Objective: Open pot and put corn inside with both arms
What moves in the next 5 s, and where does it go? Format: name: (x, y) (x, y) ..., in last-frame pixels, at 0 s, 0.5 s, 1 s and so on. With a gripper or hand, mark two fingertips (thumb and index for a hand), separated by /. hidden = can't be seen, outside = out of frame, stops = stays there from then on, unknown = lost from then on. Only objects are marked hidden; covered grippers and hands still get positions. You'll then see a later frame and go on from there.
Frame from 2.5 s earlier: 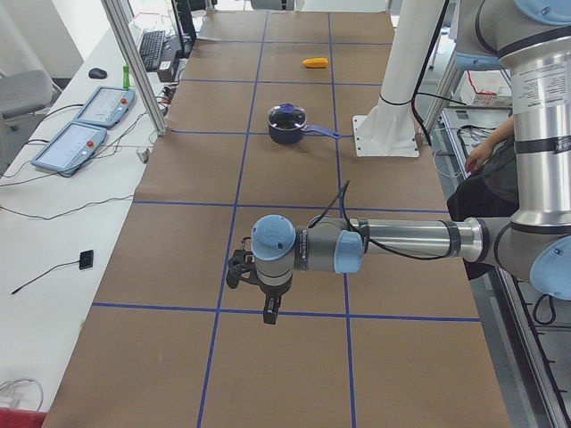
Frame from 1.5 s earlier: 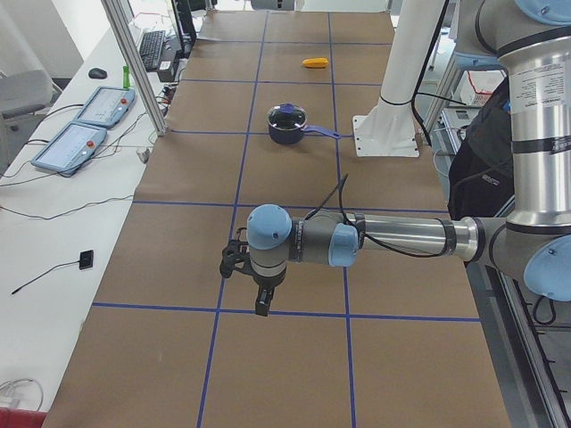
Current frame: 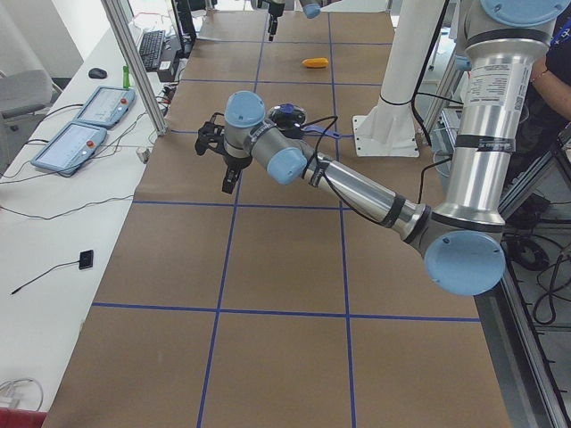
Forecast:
glass pot lid with blue knob: (287, 115) (287, 115) (287, 115) (287, 115) (287, 115) (287, 115) (287, 114) (286, 112) (280, 123) (264, 159) (268, 203)
human hand on the left: outside outside outside outside outside outside outside outside (514, 75)/(503, 79) (520, 84)/(509, 88) (522, 84)/(512, 88)
human hand on the right: (541, 55)/(526, 65) (537, 43)/(517, 56) (535, 38)/(512, 53) (533, 38)/(511, 53) (531, 38)/(510, 53) (530, 38)/(510, 53) (530, 54)/(507, 64) (531, 74)/(504, 76) (533, 90)/(504, 87) (538, 99)/(509, 95) (538, 99)/(513, 97)
robot's left gripper: (229, 192)/(239, 167) (246, 140)/(252, 120) (259, 119)/(263, 103) (274, 113)/(275, 99) (286, 114)/(287, 101) (287, 116)/(288, 104) (286, 118)/(288, 107) (287, 112)/(288, 103) (280, 119)/(283, 109) (258, 163)/(268, 153) (264, 220)/(275, 208)
robot's right gripper: (271, 45)/(270, 37) (276, 45)/(276, 37) (282, 45)/(282, 36) stops

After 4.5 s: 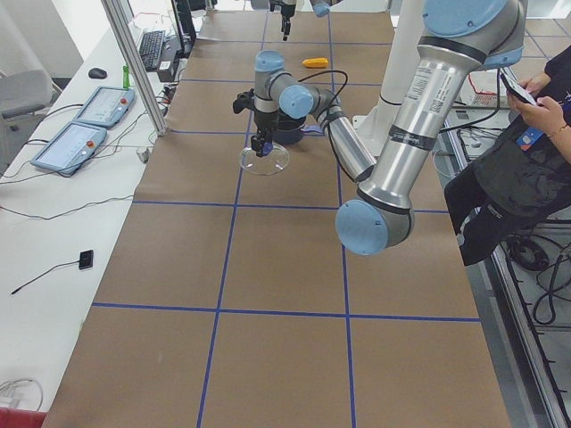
glass pot lid with blue knob: (264, 159) (268, 203) (272, 247) (274, 262) stops
human hand on the left: (520, 84)/(509, 88) (522, 84)/(512, 88) (524, 84)/(516, 88) (522, 85)/(516, 90) (525, 86)/(520, 91) (532, 86)/(525, 92) outside outside outside outside outside
human hand on the right: (538, 99)/(509, 95) (538, 99)/(513, 97) (537, 99)/(517, 100) (537, 101)/(517, 103) (538, 101)/(521, 105) (539, 101)/(526, 106) outside outside outside outside outside
robot's left gripper: (258, 163)/(268, 153) (264, 220)/(275, 208) (267, 254)/(278, 240) (270, 263)/(280, 249) (267, 265)/(282, 246) (259, 268)/(273, 246) (244, 293)/(260, 268) (253, 323)/(265, 292) (258, 321)/(270, 288) stops
robot's right gripper: (286, 45)/(284, 36) (286, 44)/(284, 36) (285, 44)/(284, 36) (285, 44)/(284, 36) (285, 44)/(283, 36) (285, 44)/(283, 36) (285, 44)/(283, 36) (292, 45)/(290, 37) (306, 56)/(305, 48) (314, 68)/(314, 58) (315, 71)/(314, 62)

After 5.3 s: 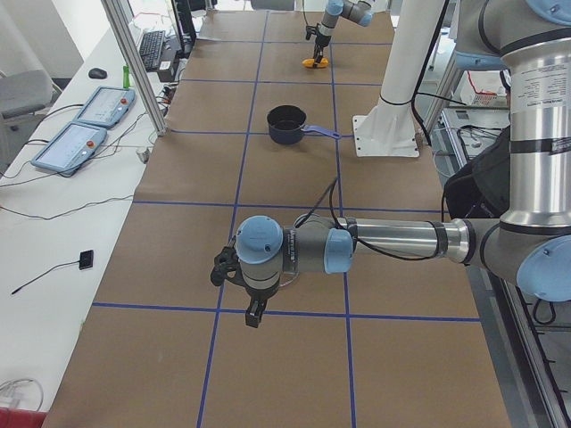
yellow corn cob: (315, 62) (312, 61) (307, 66) (297, 82) (287, 98) (285, 110) (286, 119) (288, 128) stops
robot's right gripper: (314, 71)/(313, 65) (311, 69)/(311, 65) (297, 76)/(297, 73) (282, 91)/(283, 87) (281, 109)/(282, 104) (283, 115)/(285, 106) (263, 93)/(265, 84) (249, 57)/(248, 47) (264, 26)/(261, 17) (283, 12)/(281, 3) (287, 12)/(285, 3)

